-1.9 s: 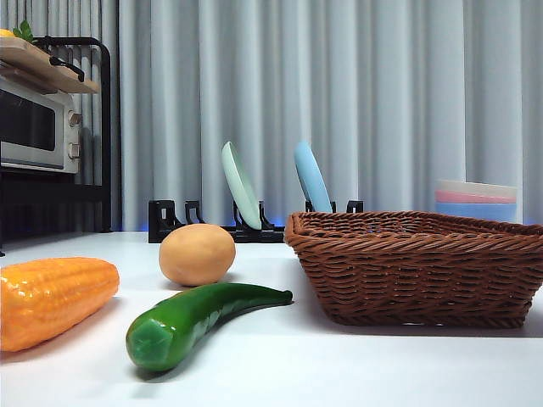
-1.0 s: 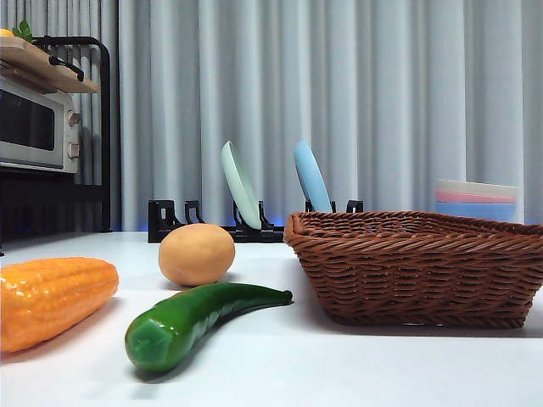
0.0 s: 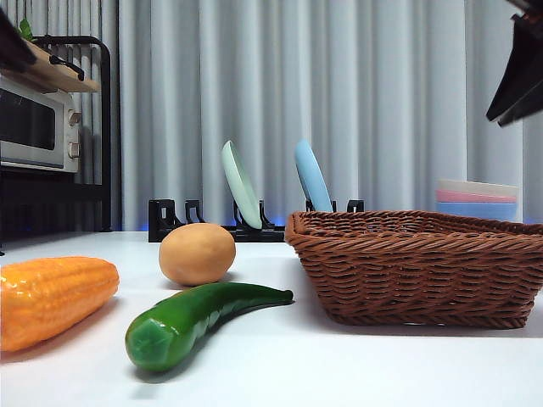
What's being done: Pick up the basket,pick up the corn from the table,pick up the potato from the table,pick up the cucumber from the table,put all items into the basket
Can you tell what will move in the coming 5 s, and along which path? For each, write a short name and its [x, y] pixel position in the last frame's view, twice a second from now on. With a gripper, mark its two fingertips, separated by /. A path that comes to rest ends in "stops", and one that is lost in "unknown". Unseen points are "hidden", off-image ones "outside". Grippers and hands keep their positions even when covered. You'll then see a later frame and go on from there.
brown wicker basket: [419, 267] [420, 263] [427, 239] [429, 193] [436, 164] [428, 160] [363, 127] [337, 132] [355, 163] [379, 163] [381, 163]
tan potato: [197, 254] [197, 254] [197, 254] [197, 254] [197, 254] [188, 149] [257, 79] hidden [328, 134] [355, 136] [357, 136]
left gripper: [24, 71]/[36, 60] [32, 84]/[80, 39] [67, 103]/[115, 54] [125, 165]/[178, 136] [168, 235]/[226, 237] [151, 147]/[222, 146] [221, 88]/[295, 79] [250, 106]/[329, 100] outside outside [17, 282]/[126, 287]
right gripper: [488, 118]/[501, 125] [470, 163]/[516, 183] [464, 190]/[487, 200] [461, 166]/[472, 172] [468, 138]/[479, 144] [460, 132]/[471, 138] [404, 102]/[415, 108] [378, 102]/[389, 108] [389, 129]/[400, 135] [411, 133]/[422, 139] [412, 133]/[423, 139]

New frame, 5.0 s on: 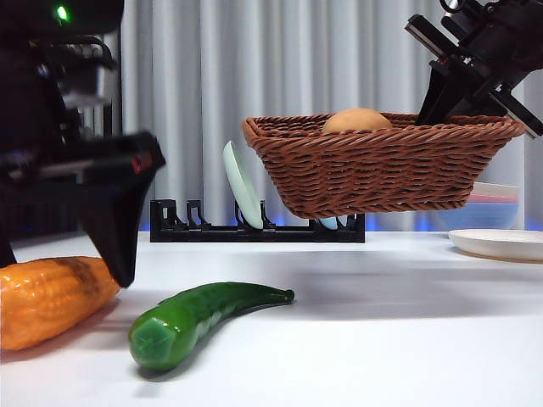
brown wicker basket: [381, 163] [381, 163] [366, 163] [356, 169] [357, 166] [381, 155] [390, 142] [390, 139] [390, 139] [346, 133] [322, 129]
tan potato: [357, 136] [357, 136] [342, 134] [335, 138] [346, 137] [370, 130] [380, 117] [381, 114] [381, 114] [340, 108] [316, 105]
orange corn cob: [47, 302] [47, 226] [162, 121] [257, 120] [272, 147] [309, 145] [324, 129] [326, 125] [326, 125] hidden [256, 52]
green cucumber: [197, 319] [197, 319] [197, 319] [197, 319] [197, 319] [197, 319] [197, 319] [198, 319] [153, 191] hidden hidden
left gripper: [17, 282]/[126, 287] [10, 233]/[99, 242] [131, 125]/[205, 133] [240, 110]/[296, 114] [243, 77]/[316, 44] outside [144, 226]/[250, 224] [164, 297]/[249, 306] [127, 193]/[215, 199] outside [234, 90]/[289, 79]
right gripper: [412, 133]/[423, 139] [412, 133]/[423, 139] [399, 131]/[410, 137] [388, 131]/[399, 137] [390, 131]/[401, 137] [413, 123]/[424, 129] [425, 113]/[436, 119] [426, 111]/[437, 117] [426, 111]/[437, 117] [386, 104]/[397, 110] [366, 101]/[377, 107]

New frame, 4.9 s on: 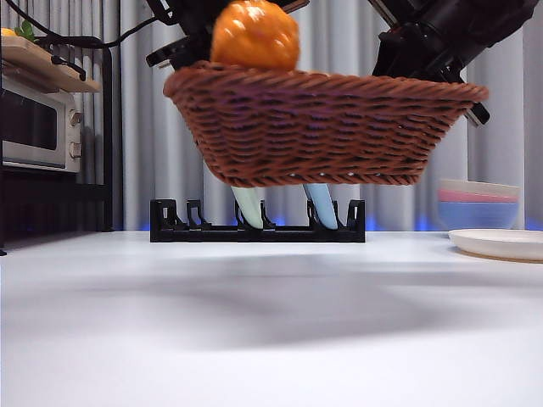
brown wicker basket: [320, 125] [329, 147] [302, 226] [295, 257] stops
tan potato: [314, 102] [325, 118] [307, 200] [306, 234] stops
orange corn cob: [255, 46] [257, 76] [233, 177] [233, 225] [235, 232] stops
left gripper: [238, 106]/[287, 100] [221, 29]/[299, 0] outside outside outside outside outside outside outside outside outside
right gripper: [366, 99]/[377, 105] [369, 112]/[380, 118] [355, 188]/[375, 194] [356, 164]/[404, 186] [415, 67]/[440, 79] [470, 19]/[476, 23] [505, 12]/[510, 17] [528, 11]/[532, 16] stops

